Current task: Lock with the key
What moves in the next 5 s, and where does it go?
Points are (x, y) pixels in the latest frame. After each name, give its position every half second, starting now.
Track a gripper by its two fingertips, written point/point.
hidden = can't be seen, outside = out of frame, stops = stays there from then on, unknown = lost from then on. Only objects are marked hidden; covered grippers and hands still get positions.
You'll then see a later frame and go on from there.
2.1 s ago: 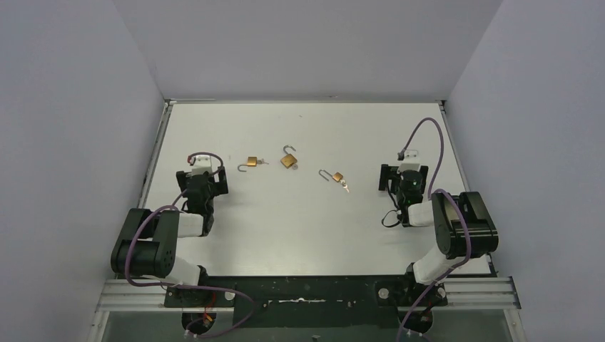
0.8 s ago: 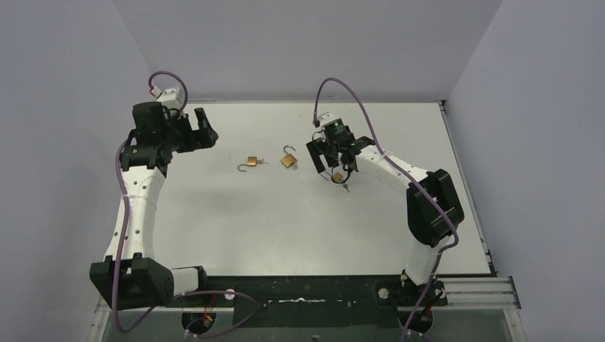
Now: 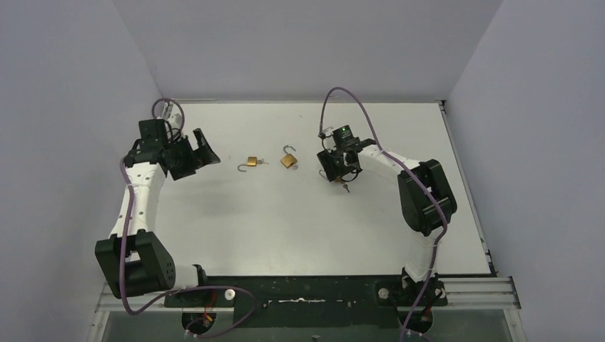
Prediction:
long-shackle brass padlock: (332, 176) (332, 176) (332, 176) (327, 177) (322, 175) (312, 172) (302, 171) (298, 172) (298, 171) (294, 155) (280, 110)
small silver keys on a ring: (345, 186) (345, 186) (345, 186) (340, 185) (333, 183) (324, 181) (317, 181) (314, 182) (313, 182) (310, 164) (299, 112)
robot's left gripper: (196, 170)/(218, 160) (180, 171)/(202, 159) (171, 174)/(194, 158) (193, 149)/(216, 143) (236, 129)/(246, 137) (268, 140)/(275, 154) (276, 143)/(285, 159) (283, 156)/(287, 166) (291, 167)/(291, 168) (288, 154)/(288, 154) (269, 105)/(269, 105)
robot's right gripper: (331, 178)/(343, 171) (337, 180)/(345, 176) (337, 180)/(343, 177) (334, 180)/(339, 178) (328, 177)/(333, 174) (320, 174)/(325, 171) (308, 180)/(311, 178) (307, 179)/(309, 176) (306, 178)/(309, 176) (308, 164)/(319, 155) (303, 117)/(309, 101)

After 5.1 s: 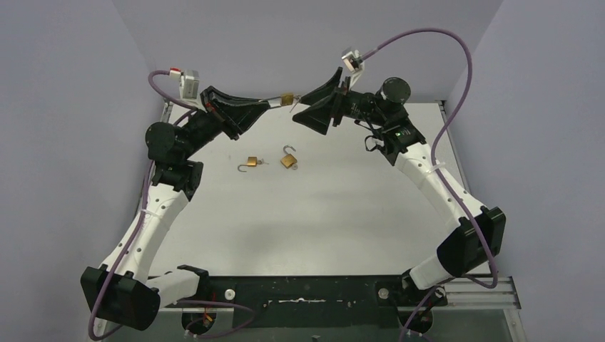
long-shackle brass padlock: (278, 101) (277, 102) (276, 102) (277, 102) (277, 103) (280, 103) (296, 99) (296, 113) stops
small silver keys on a ring: (297, 102) hidden hidden hidden hidden (303, 111) (321, 105) (321, 115) stops
robot's left gripper: (268, 102)/(268, 102) (266, 103)/(266, 103) (266, 102)/(266, 102) (266, 103)/(266, 103) (266, 104)/(266, 104) (266, 104)/(266, 104) (251, 99)/(260, 118) (276, 121)/(273, 135) (274, 116)/(274, 128) (277, 118)/(278, 124) (281, 120)/(281, 120)
robot's right gripper: (293, 117)/(299, 101) (280, 111)/(283, 94) (275, 107)/(276, 99) (275, 105)/(276, 102) (278, 106)/(279, 99) (281, 103)/(281, 102) (302, 97)/(302, 95) (303, 110)/(302, 109) (300, 114)/(299, 113) stops

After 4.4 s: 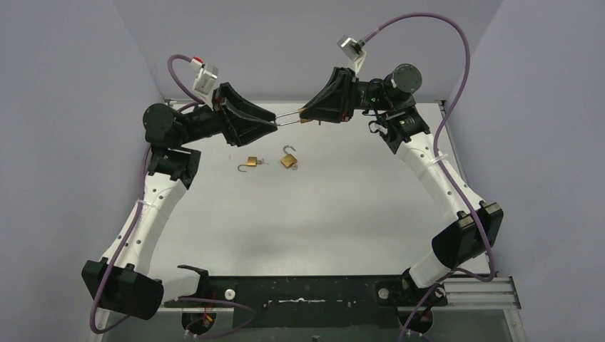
long-shackle brass padlock: (294, 117) (296, 117) (297, 117) (299, 116) (299, 112) (308, 119) (305, 116) (303, 115) (297, 112) (304, 124) (323, 156)
small silver keys on a ring: (319, 119) (320, 119) (322, 120) (323, 119) (322, 116) (333, 124) (325, 115) (322, 116) (326, 120) (341, 130) (359, 156)
robot's left gripper: (276, 117)/(277, 124) (280, 120)/(280, 120) (283, 120)/(283, 120) (289, 117)/(289, 117) (293, 112)/(293, 112) (300, 118)/(300, 118) (295, 115)/(295, 115) (292, 112)/(292, 112) (291, 112)/(291, 112) (281, 107)/(281, 107) (328, 163)/(328, 163)
robot's right gripper: (300, 114)/(299, 113) (299, 116)/(299, 115) (301, 116)/(300, 115) (302, 115)/(302, 113) (300, 110)/(301, 109) (306, 113)/(308, 104) (327, 107)/(329, 101) (323, 111)/(324, 107) (319, 113)/(319, 113) (343, 120)/(343, 120) (366, 151)/(366, 151)

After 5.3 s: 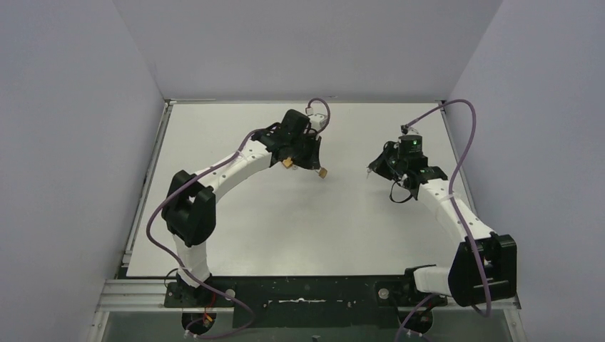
long-shackle brass padlock: (320, 170) (324, 159) (321, 170) stops
small silver keys on a ring: (369, 172) (344, 179) (335, 169) stops
robot's left gripper: (318, 166)/(318, 166) (321, 155)/(321, 155) (319, 167)/(319, 167) (320, 165)/(320, 165) (317, 164)/(324, 165) (295, 143)/(312, 143) (271, 151)/(290, 159) (280, 149)/(296, 159) (284, 153)/(298, 161) (289, 161)/(292, 163) (287, 163)/(292, 165)
robot's right gripper: (371, 166)/(371, 166) (347, 174)/(347, 174) (338, 164)/(338, 164) (335, 164)/(335, 164) (332, 165)/(337, 167) (358, 152)/(369, 158) (358, 157)/(372, 164) (358, 172)/(379, 181) (361, 174)/(382, 183) (362, 181)/(384, 189) (352, 178)/(375, 182)

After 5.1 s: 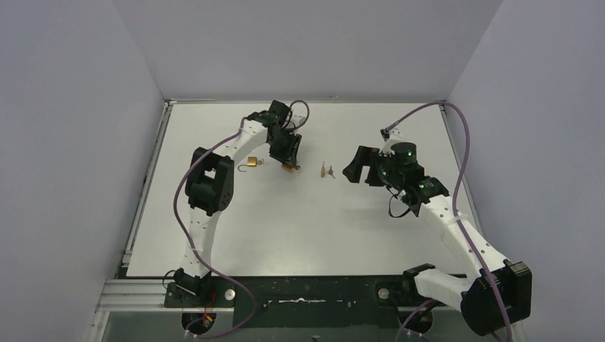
large brass padlock: (288, 162) (289, 140) (290, 131) (292, 125) (293, 121) (294, 117) (305, 111) (314, 106) (298, 115) (293, 120) (294, 124)
robot's left gripper: (287, 162)/(293, 164) (287, 139)/(294, 139) (289, 132)/(294, 129) (290, 125)/(295, 121) (291, 126)/(295, 121) (294, 122)/(297, 117) (289, 121)/(300, 108) (274, 115)/(291, 132) (272, 128)/(290, 152) (277, 126)/(288, 140) (284, 133)/(284, 133)
robot's right gripper: (345, 171)/(368, 173) (308, 165)/(330, 161) (297, 147)/(318, 142) (290, 135)/(309, 131) (289, 131)/(300, 129) (289, 127)/(294, 126) (296, 120)/(298, 120) (312, 118)/(314, 117) (301, 123)/(303, 123) (294, 128)/(295, 128) (293, 130)/(294, 130)

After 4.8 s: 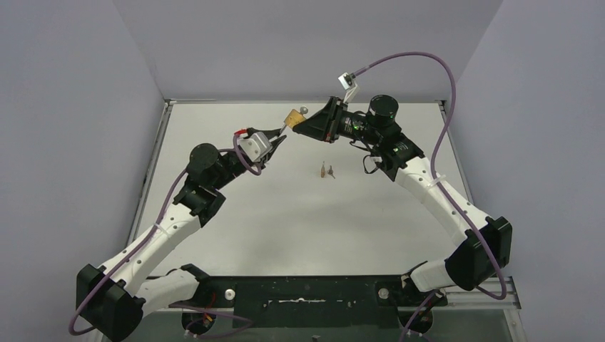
robot's left gripper: (284, 132)/(286, 134) (285, 133)/(285, 133) (289, 131)/(289, 131) (282, 128)/(282, 128) (279, 125)/(279, 125) (277, 124)/(277, 124) (280, 115)/(278, 130) (283, 120)/(278, 131) (288, 130)/(285, 137) (285, 127)/(283, 130) (288, 133)/(288, 133)
robot's right gripper: (294, 129)/(295, 129) (293, 128)/(294, 128) (289, 122)/(301, 109) (301, 120)/(301, 106) (296, 126)/(294, 118) (288, 128)/(288, 126) (299, 123)/(299, 121) (300, 122)/(299, 119) (300, 122)/(299, 120) stops

